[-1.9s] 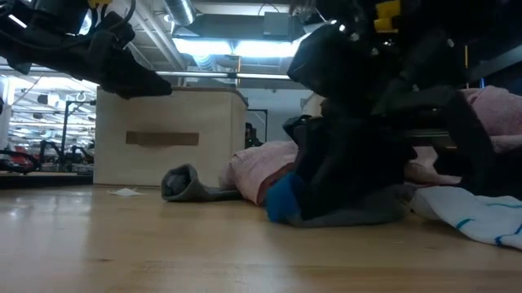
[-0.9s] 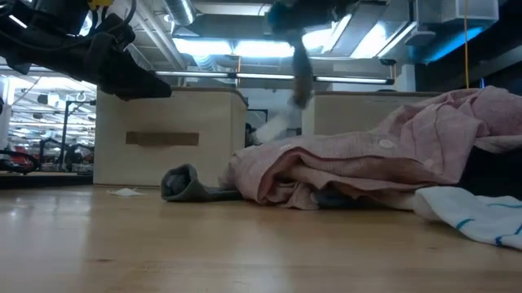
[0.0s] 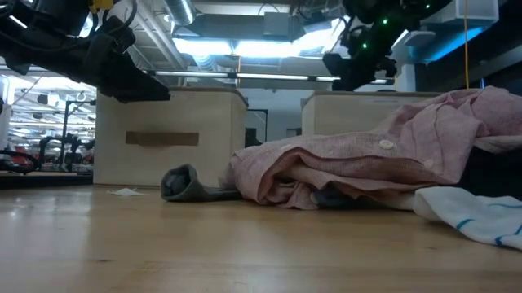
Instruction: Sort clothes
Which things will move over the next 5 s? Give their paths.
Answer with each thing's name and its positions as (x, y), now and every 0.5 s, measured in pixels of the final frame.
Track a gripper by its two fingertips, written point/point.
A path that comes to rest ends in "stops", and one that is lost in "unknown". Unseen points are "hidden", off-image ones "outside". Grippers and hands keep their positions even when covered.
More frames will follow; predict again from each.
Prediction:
gray sock: (196, 186) (196, 186) (196, 186) (196, 186) (204, 187) (226, 190) (218, 190) (202, 189) (207, 194) (216, 156) (269, 123)
pink buttoned shirt: (377, 152) (377, 152) (377, 152) (377, 152) (382, 153) (394, 156) (390, 156) (382, 155) (383, 155) (382, 153) (379, 154)
blue sock: (341, 196) (341, 196) (341, 196) (341, 196) (352, 197) (378, 198) (378, 199) (372, 199) (372, 199) (362, 200) (361, 200)
robot's right gripper: (338, 91)/(343, 91) (329, 57)/(338, 61) (292, 81)/(299, 87) (245, 91)/(254, 99) (205, 111)/(216, 115) (254, 188)/(261, 184) (273, 149)/(279, 151) (199, 160)/(206, 160) (211, 209)/(213, 207) (207, 141)/(207, 140) (244, 52)/(244, 52)

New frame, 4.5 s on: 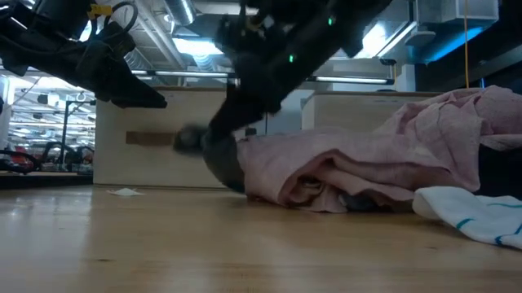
gray sock: (216, 156) (269, 123) (322, 90) (354, 70) hidden hidden hidden hidden hidden hidden hidden
pink buttoned shirt: (382, 153) (379, 154) (377, 154) (375, 155) (375, 155) (375, 155) (375, 155) (375, 155) (375, 155) (374, 156) (362, 143)
robot's right gripper: (207, 141)/(207, 140) (244, 52)/(244, 52) (318, 33)/(319, 32) (359, 78)/(360, 78) (369, 106)/(375, 104) (354, 43)/(370, 46) (355, 42)/(363, 51) (383, 114)/(382, 118) (388, 158)/(377, 150) (402, 183)/(393, 174) (346, 104)/(346, 104)

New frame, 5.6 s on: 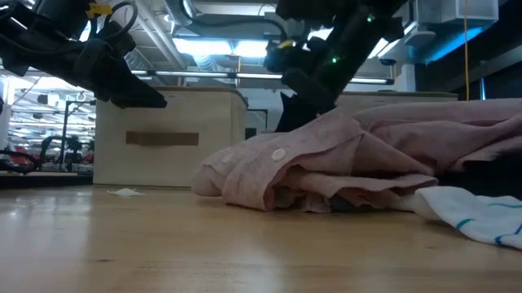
pink buttoned shirt: (356, 154) (353, 155) (350, 157) (346, 159) (339, 159) (329, 118) (316, 61) (343, 27) (380, 33) (381, 65) (383, 103)
blue sock: (352, 199) (342, 198) (330, 197) (318, 196) (307, 194) (305, 192) (299, 190) stops
white sock: (403, 200) (395, 199) (387, 198) (378, 197) (361, 195) stops
robot's right gripper: (273, 148)/(276, 147) (286, 119)/(298, 119) (291, 223)/(309, 211) (290, 217)/(292, 216) (276, 189)/(278, 187) (285, 72)/(288, 73) outside outside outside (348, 47)/(350, 46) (350, 131)/(352, 131)

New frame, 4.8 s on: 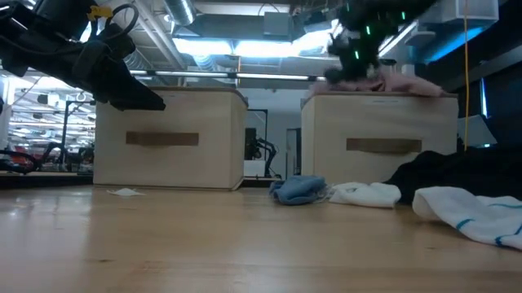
pink buttoned shirt: (378, 91) (389, 117) (391, 122) stops
blue sock: (299, 190) (299, 190) (299, 190) (299, 190) (299, 190) (299, 190) (299, 190) (299, 190) (298, 190) (290, 175) (295, 116)
robot's right gripper: (338, 93)/(340, 92) (352, 153)/(354, 152) (346, 155)/(353, 154) (340, 121)/(352, 120) (341, 61)/(352, 62) (326, 33)/(332, 43) (287, 112)/(294, 113) (285, 166)/(293, 160) (290, 192)/(294, 187) (280, 156)/(280, 156) (309, 44)/(309, 44)

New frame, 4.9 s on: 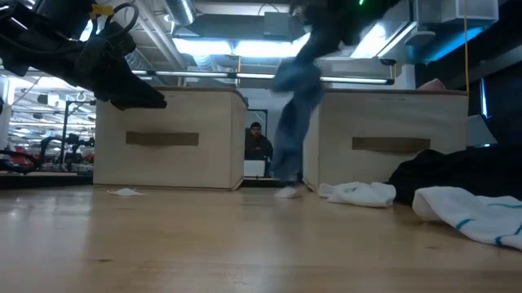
white sock: (359, 195) (359, 195) (359, 195) (359, 195) (359, 195) (357, 195) (356, 194) (355, 193) (334, 185) (283, 147) (241, 80)
robot's right gripper: (296, 66)/(296, 66) (362, 11)/(362, 11) (355, 75)/(358, 74) (341, 47)/(353, 55) (338, 111)/(342, 113) (341, 197)/(346, 188) (344, 209)/(348, 201) (348, 206)/(348, 205) (332, 187)/(332, 187) (279, 124)/(279, 124) (245, 52)/(245, 52)

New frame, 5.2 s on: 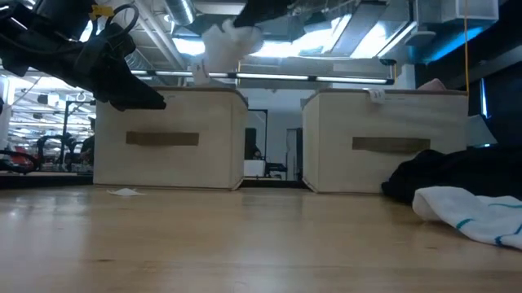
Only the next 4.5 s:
white sock: (227, 47) (220, 75) (210, 85) hidden hidden hidden hidden hidden hidden hidden
robot's right gripper: (237, 28)/(237, 28) (230, 52)/(231, 52) (217, 67)/(218, 67) (225, 63)/(237, 60) (314, 47)/(320, 52) outside outside outside outside outside

